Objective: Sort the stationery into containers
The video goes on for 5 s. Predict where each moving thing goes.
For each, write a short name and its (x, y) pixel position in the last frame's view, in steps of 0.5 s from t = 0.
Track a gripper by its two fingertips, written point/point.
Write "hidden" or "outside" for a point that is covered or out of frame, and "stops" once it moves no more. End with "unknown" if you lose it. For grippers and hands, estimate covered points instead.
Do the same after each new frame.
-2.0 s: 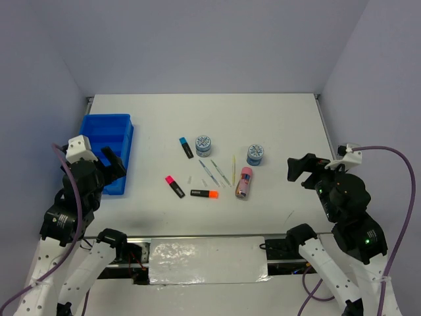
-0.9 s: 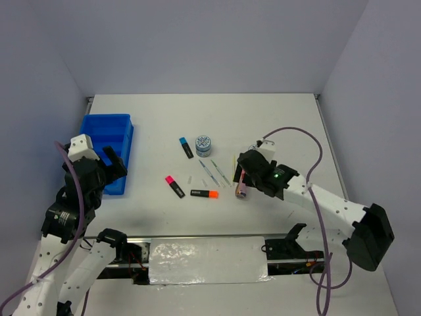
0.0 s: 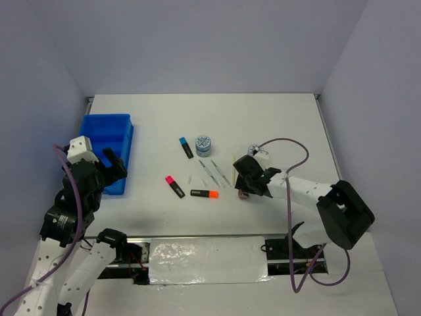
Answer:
pink-capped tube of colored pens: (245, 183) (247, 182) (219, 177) (203, 172) (197, 172) (184, 166) (133, 135) (114, 119) (108, 117) (110, 122) (109, 126)
robot's left gripper: (97, 167)/(121, 159) (103, 166)/(127, 159) (176, 161)/(185, 162) (197, 167)/(203, 172) (197, 165)/(201, 168) (185, 159)/(191, 161) (126, 132)/(134, 124) (101, 121)/(104, 111) (104, 118)/(105, 108) (102, 126)/(103, 116) (98, 126)/(100, 107)
robot's right gripper: (240, 185)/(251, 188) (240, 185)/(252, 187) (214, 182)/(223, 177) (194, 178)/(202, 171) (191, 180)/(199, 173) (190, 180)/(205, 166) (218, 167)/(237, 161) (228, 173)/(248, 168) (223, 177)/(242, 169) (216, 181)/(236, 172) (211, 183)/(230, 173)

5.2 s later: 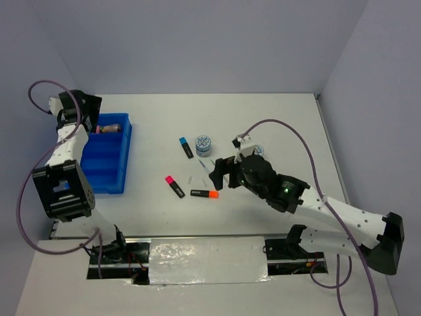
thin yellow pen: hidden (234, 171) (234, 171) (234, 171) (235, 168) (243, 163) (252, 159) (252, 162) (251, 163) (245, 165) (227, 175)
clear pen cap: (189, 180) (189, 180) (189, 180) (189, 180) (189, 180) (189, 180) (189, 180) (189, 180) (189, 180) (192, 176) (193, 163)
robot's left gripper: (96, 121)/(99, 100) (119, 144)/(137, 132) (120, 166)/(142, 161) (121, 166)/(143, 161) (125, 167)/(147, 163) (171, 164)/(191, 165) (182, 169)/(193, 170) (185, 175)/(194, 176) (186, 177)/(192, 178) (190, 178)/(190, 178) (191, 144)/(191, 144)
robot's right gripper: (211, 174)/(232, 167) (236, 166)/(248, 166) (235, 169)/(243, 169) (232, 170)/(240, 170) (235, 169)/(236, 169) (244, 147)/(245, 147) (252, 160)/(253, 160) (251, 164)/(253, 163) (250, 164)/(251, 164) (247, 165)/(248, 164) (225, 181)/(226, 181)

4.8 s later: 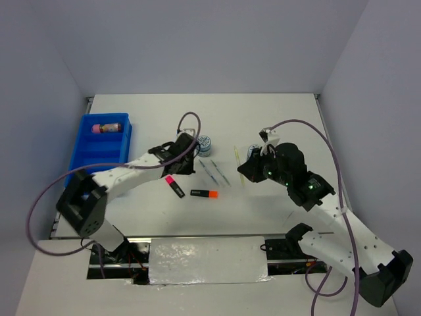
thin yellow pen: (239, 167) (213, 184) (204, 186) (200, 182) (199, 182) (199, 180) (199, 177) (198, 174) stops
clear pen cap: (194, 172) (193, 154) (190, 153) (190, 153) (191, 155) (191, 155) (193, 157) (193, 157) (191, 152) stops
robot's left gripper: (190, 169)/(190, 169) (192, 150)/(192, 150) (189, 151)/(189, 151) (189, 151)/(189, 151) (189, 152)/(189, 152) (190, 153)/(190, 153) (191, 154)/(191, 154) (192, 154)/(194, 154) (196, 162)/(199, 163) (200, 166)/(200, 166) (195, 157)/(203, 168)
robot's right gripper: (239, 168)/(240, 168) (213, 187)/(213, 186) (204, 189)/(204, 188) (200, 186)/(200, 185) (199, 185)/(200, 184) (199, 183)/(200, 183) (199, 180)/(199, 179) (198, 176)/(199, 175) (197, 172)/(197, 172) (191, 177)/(196, 172) (190, 176)/(191, 174)

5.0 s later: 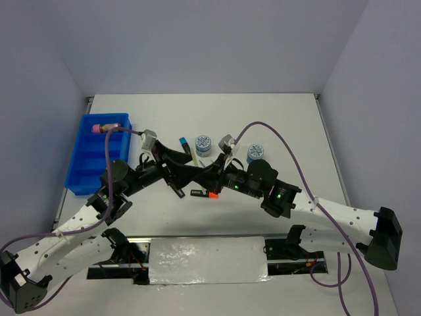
thin yellow pen: (198, 171) (196, 174) (196, 174) (196, 174) (196, 169) (197, 164) (198, 163) (197, 164) (199, 165) (198, 166) (185, 163)
robot's left gripper: (194, 156)/(203, 168) (189, 149)/(199, 158) (189, 149)/(195, 155) (195, 155)/(196, 155) (195, 148)/(196, 148) (194, 141)/(195, 142) (192, 140)/(193, 140) (197, 155)/(202, 157) (198, 156)/(205, 160) (196, 158)/(200, 162) (198, 159)/(198, 159)
robot's right gripper: (190, 176)/(191, 174) (189, 179)/(190, 177) (189, 180)/(190, 179) (189, 179)/(190, 178) (189, 170)/(191, 168) (190, 163)/(191, 162) (188, 163)/(190, 161) (190, 170)/(192, 168) (193, 171)/(195, 170) (191, 171)/(192, 170) (187, 175)/(188, 174)

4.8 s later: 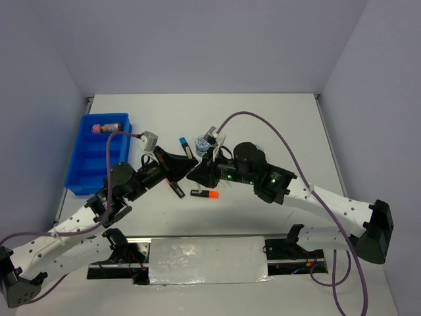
thin yellow pen: (195, 169) (164, 151) (132, 138) (105, 134) (101, 139) hidden hidden hidden hidden (107, 147) (107, 147)
thin green pen: (221, 173) (221, 173) (221, 173) (221, 173) (221, 173) (221, 173) (221, 173) (221, 173) (222, 173) (228, 172) (246, 151)
clear pen cap: (188, 151) hidden hidden hidden hidden hidden hidden (97, 149) stops
robot's left gripper: (197, 160)/(198, 160) (184, 148)/(185, 148) (106, 131)/(106, 130) (87, 128)/(87, 127) (87, 139)/(89, 133) (85, 143)/(90, 123) (122, 132)/(138, 118) (140, 168)/(161, 163) (145, 170)/(165, 165) (171, 171)/(192, 169) (193, 176)/(207, 172)
robot's right gripper: (187, 176)/(188, 175) (190, 177)/(205, 163) (223, 170)/(242, 162) (219, 180)/(236, 170) (220, 181)/(237, 170) (218, 173)/(237, 164) (222, 168)/(231, 165) (220, 169)/(227, 166) (219, 173)/(224, 171) (227, 170)/(227, 170) (248, 152)/(248, 152)

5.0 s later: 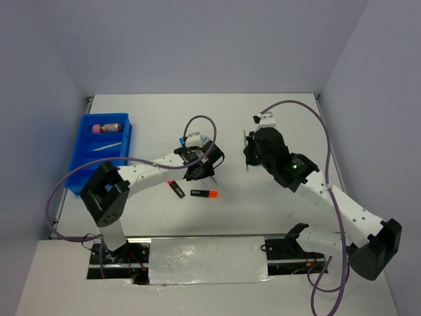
thin green pen: (246, 151) (248, 162) (248, 162) (243, 166) (216, 187) (201, 192) (199, 191) (199, 188) stops
clear pen cap: (205, 183) (205, 183) (205, 183) (203, 178) (194, 161) (193, 160) (192, 161) stops
robot's left gripper: (193, 175)/(207, 172) (198, 180)/(206, 178) (200, 182)/(205, 180) (202, 180)/(202, 180) (187, 152)/(187, 152) (192, 158)/(192, 158) (190, 157)/(190, 157) (192, 161)/(192, 161) (187, 159)/(187, 159) stops
robot's right gripper: (247, 151)/(247, 151) (249, 163)/(249, 163) (247, 163)/(247, 163) (247, 163)/(247, 163) (213, 193)/(213, 193) (200, 192)/(200, 192) (199, 193)/(199, 193) (199, 189)/(199, 189) stops

